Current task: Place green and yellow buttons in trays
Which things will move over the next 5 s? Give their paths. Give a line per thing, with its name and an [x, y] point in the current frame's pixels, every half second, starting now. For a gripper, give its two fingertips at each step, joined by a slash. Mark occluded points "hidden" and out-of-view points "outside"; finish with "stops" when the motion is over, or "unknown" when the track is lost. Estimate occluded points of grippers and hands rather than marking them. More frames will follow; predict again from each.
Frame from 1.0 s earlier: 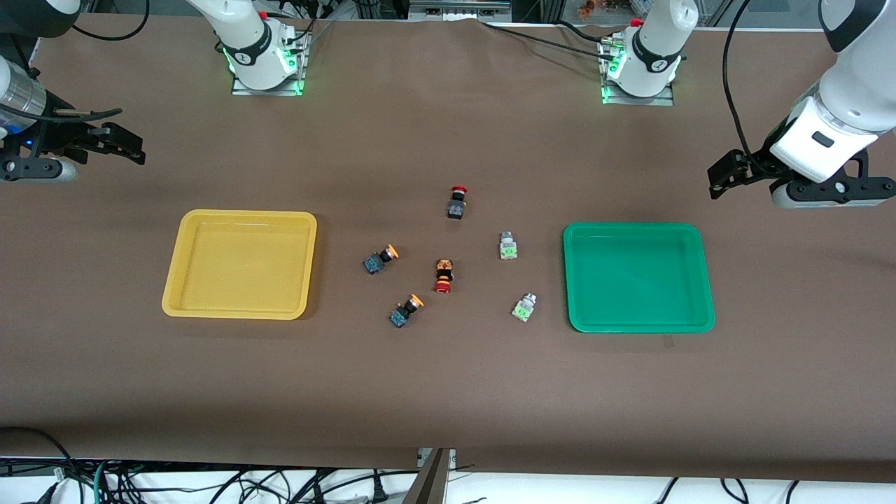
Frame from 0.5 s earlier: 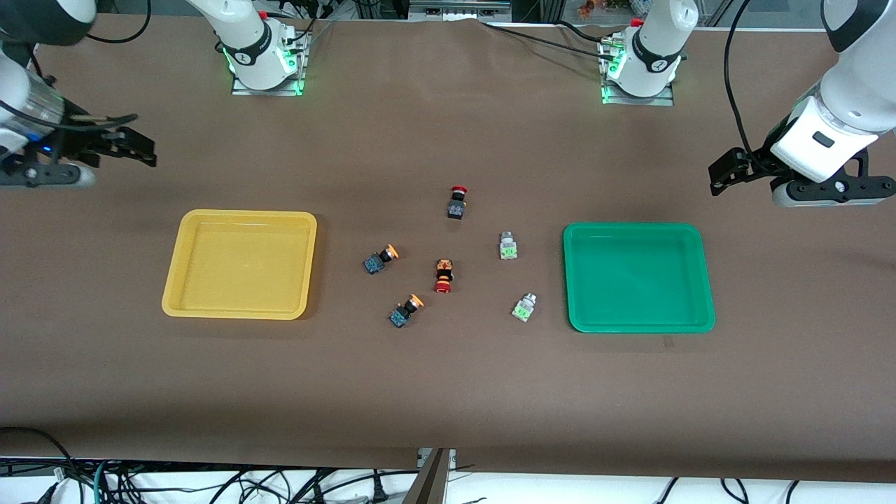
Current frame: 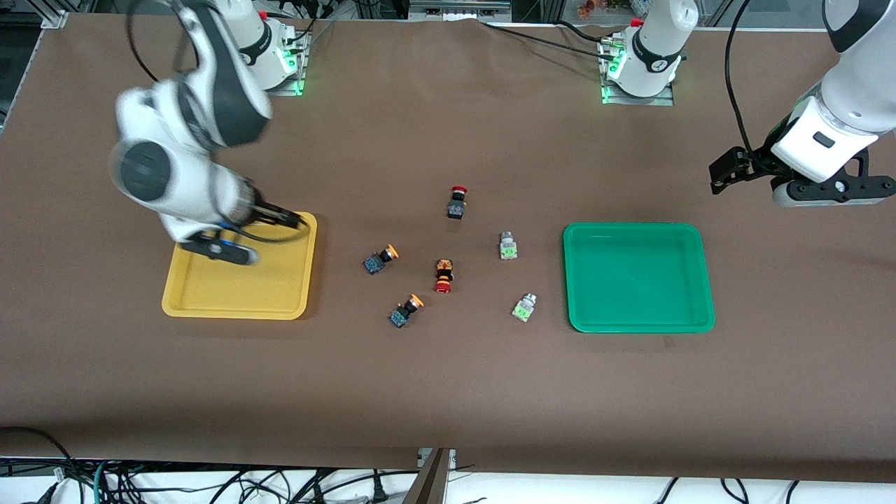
yellow-capped push button: [381, 259] [381, 259] [381, 259] [371, 260] [314, 256] [243, 244] [233, 239] [239, 242] stops
green and white button: [508, 246] [508, 246] [508, 246] [508, 246] hidden [508, 246] hidden hidden hidden [626, 277] [626, 277]
robot's left gripper: [714, 189]/[769, 187] [711, 188]/[767, 187] [649, 186]/[700, 191] [539, 233]/[580, 241] [483, 241]/[518, 243] [491, 246]/[511, 247] [536, 248]/[553, 250] [618, 262]/[636, 270] [583, 267]/[619, 286] [515, 278]/[547, 301] [504, 297]/[534, 319]
robot's right gripper: [250, 211]/[291, 223] [347, 237]/[375, 262] [367, 242]/[390, 268] [370, 256]/[380, 269] [306, 254]/[318, 266] [233, 243]/[247, 252] [225, 238]/[248, 246] [252, 257]/[286, 275] [359, 285]/[382, 313] [389, 302]/[407, 330] [391, 304]/[408, 330]

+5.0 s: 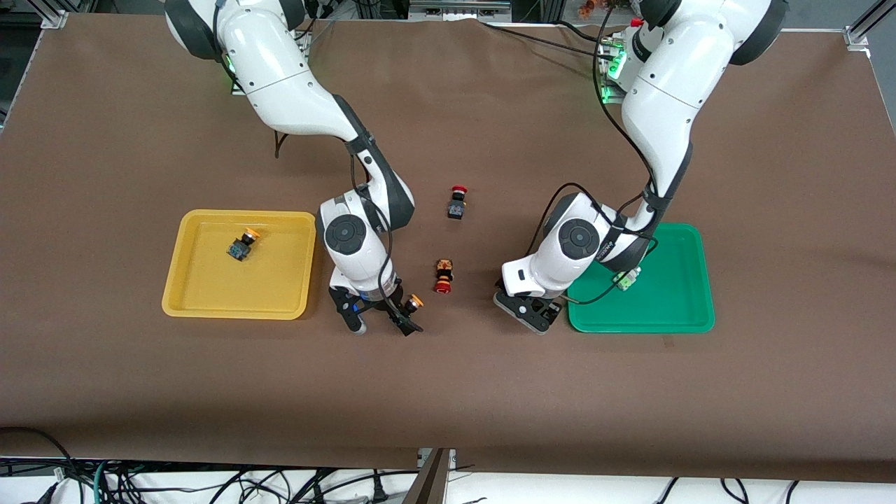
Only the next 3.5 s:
yellow-capped push button: [406, 311] [375, 297] [319, 275] [286, 256] stops
robot's left gripper: [504, 297]/[534, 318] [516, 311]/[532, 322] [571, 304]/[587, 313] [621, 282]/[639, 292] [632, 262]/[672, 284] [696, 214]/[751, 232] [724, 197]/[784, 198] [723, 178]/[779, 178]
robot's right gripper: [391, 304]/[408, 330] [375, 297]/[385, 310] [306, 272]/[320, 282] [273, 252]/[287, 260] [261, 254]/[293, 270] [194, 248]/[236, 262] [109, 198]/[157, 208] [90, 195]/[140, 198]

